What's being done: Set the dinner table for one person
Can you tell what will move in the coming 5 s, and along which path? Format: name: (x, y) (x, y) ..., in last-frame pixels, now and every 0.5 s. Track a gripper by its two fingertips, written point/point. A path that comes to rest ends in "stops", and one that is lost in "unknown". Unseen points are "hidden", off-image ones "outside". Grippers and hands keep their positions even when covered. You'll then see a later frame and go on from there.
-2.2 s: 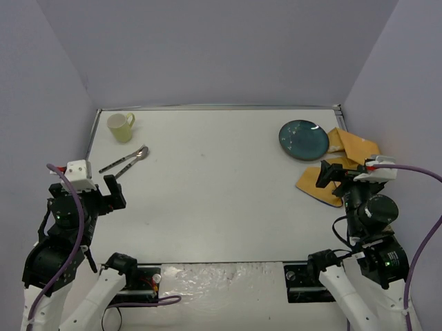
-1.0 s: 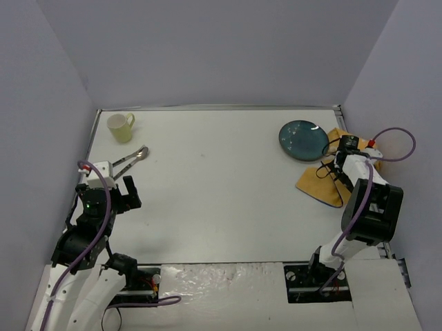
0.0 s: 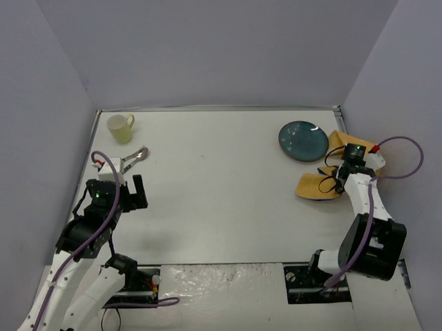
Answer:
orange cloth placemat: (339, 165) (283, 149) (224, 143) (206, 167) (226, 199) stops
robot's left gripper: (115, 192)/(143, 190) (119, 177)/(148, 174) (109, 176)/(139, 172) (105, 185)/(135, 180) (136, 186)/(161, 181) (145, 183)/(167, 176) (151, 159)/(171, 154) (155, 161)/(174, 160) (158, 159)/(175, 159) (168, 159)/(171, 159) (171, 163)/(171, 163)
robot's right gripper: (339, 178)/(339, 178) (304, 122)/(304, 122) (197, 114)/(197, 114) (237, 185)/(241, 184) (257, 184)/(275, 182) (236, 202)/(253, 193) (234, 206)/(251, 197) (235, 204)/(252, 195) (235, 204)/(253, 195) (235, 204)/(254, 196) (238, 214)/(255, 207)

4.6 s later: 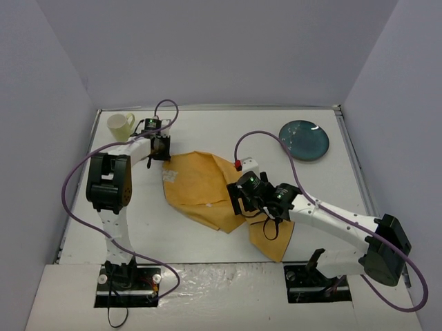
orange cloth placemat: (226, 199) (226, 201) (218, 193) (203, 173) (201, 186) (204, 209) (202, 194) (197, 155) (197, 134) (210, 121) (207, 108)
robot's left gripper: (170, 160)/(171, 160) (171, 164)/(171, 164) (166, 160)/(166, 160) (147, 118)/(147, 118) (140, 145)/(140, 145) (140, 161)/(140, 161) (138, 148)/(138, 148) (101, 93)/(101, 93) (109, 91)/(109, 91) (128, 78)/(128, 78) (129, 70)/(129, 70)
robot's right gripper: (236, 205)/(254, 198) (239, 215)/(255, 209) (251, 202)/(251, 202) (259, 179)/(259, 179) (252, 208)/(252, 208) (245, 213)/(247, 212) (249, 194)/(249, 194) (283, 133)/(283, 133) (299, 107)/(299, 107) (294, 77)/(294, 77) (294, 84)/(294, 84)

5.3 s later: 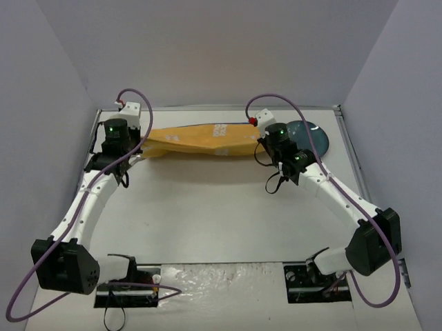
orange cloth placemat: (204, 141) (207, 163) (208, 174) (209, 175) (209, 175) (213, 176) (220, 177) stops
robot's left gripper: (134, 138)/(134, 138) (129, 176)/(130, 176) (112, 195)/(134, 188) (133, 187)/(153, 181) (145, 194)/(163, 186) (157, 197)/(173, 187) (158, 202)/(175, 191) (153, 205)/(166, 198) (154, 213)/(159, 210) (151, 217)/(160, 210) (136, 190)/(158, 179)
robot's right gripper: (277, 142)/(277, 142) (271, 182)/(271, 182) (261, 184)/(275, 178) (258, 175)/(273, 173) (249, 179)/(263, 180) (263, 170)/(278, 175) (269, 166)/(285, 171) (269, 187)/(283, 194) (276, 197)/(287, 207) (282, 193)/(293, 203) (299, 150)/(315, 165)

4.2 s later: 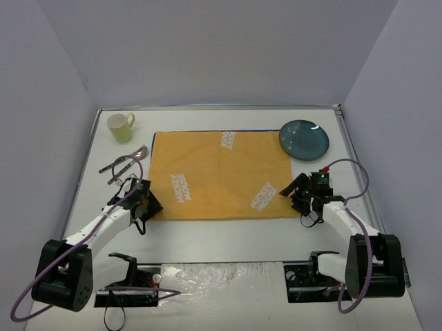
dark teal plate: (304, 140) (304, 140) (304, 140) (304, 140) (304, 140) (296, 140) (265, 139) (235, 139) (220, 154) (215, 165) (216, 169)
robot's left gripper: (153, 214)/(158, 210) (147, 216)/(163, 204) (130, 185)/(154, 177) (134, 188)/(158, 185) stops
robot's right gripper: (281, 194)/(291, 205) (284, 175)/(298, 187) (305, 147)/(321, 163) (311, 150)/(320, 166) (310, 144)/(314, 157) (313, 154)/(313, 155) (313, 149)/(313, 150) (261, 142)/(262, 142) (234, 162)/(234, 162) (234, 169)/(234, 169) (235, 175)/(235, 176)

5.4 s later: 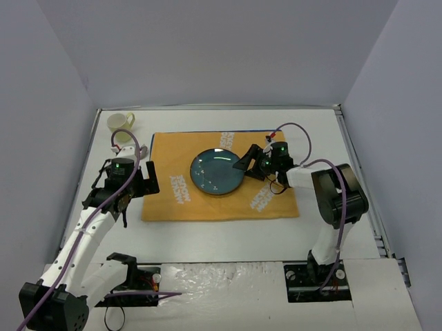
pale yellow-green mug: (121, 128) (121, 128) (121, 128) (121, 128) (121, 128) (122, 129) (141, 123) (182, 133) (199, 145) (203, 147) (203, 146)
robot's left gripper: (130, 188)/(155, 184) (123, 167)/(147, 159) (91, 134)/(113, 122) (98, 136)/(115, 125) (100, 132)/(114, 123) (110, 129)/(110, 129) (121, 121)/(121, 121) (174, 128)/(174, 128) (194, 138)/(195, 138) stops
robot's right gripper: (234, 167)/(243, 173) (265, 148)/(285, 152) (268, 145)/(292, 144) (266, 149)/(289, 145) (265, 155)/(287, 151) (265, 155)/(287, 151) (237, 156)/(256, 143) (212, 153)/(226, 135) (209, 155)/(219, 139) (211, 157)/(218, 146) (211, 159)/(217, 150)

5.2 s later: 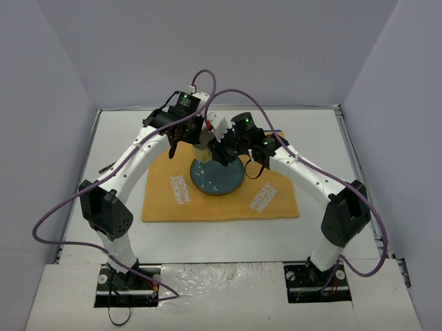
pale yellow-green mug: (204, 146) (206, 148) (226, 150) (276, 121) (276, 125) (276, 130) stops
robot's left gripper: (196, 138)/(197, 139) (197, 139)/(199, 140) (171, 130)/(195, 134) (145, 162)/(169, 162) (143, 174)/(167, 173) (143, 172)/(167, 171) (143, 172)/(167, 171) (144, 172)/(168, 171) (136, 170)/(160, 167) (116, 173)/(137, 167) (120, 170)/(137, 166)
robot's right gripper: (212, 158)/(217, 151) (215, 156)/(216, 154) (234, 158)/(235, 157) (276, 132)/(278, 131) (282, 140)/(284, 139) (281, 135)/(282, 134) (280, 139)/(281, 138) (274, 142)/(287, 136) (277, 114)/(300, 105) (262, 146)/(283, 136) (263, 150)/(284, 139)

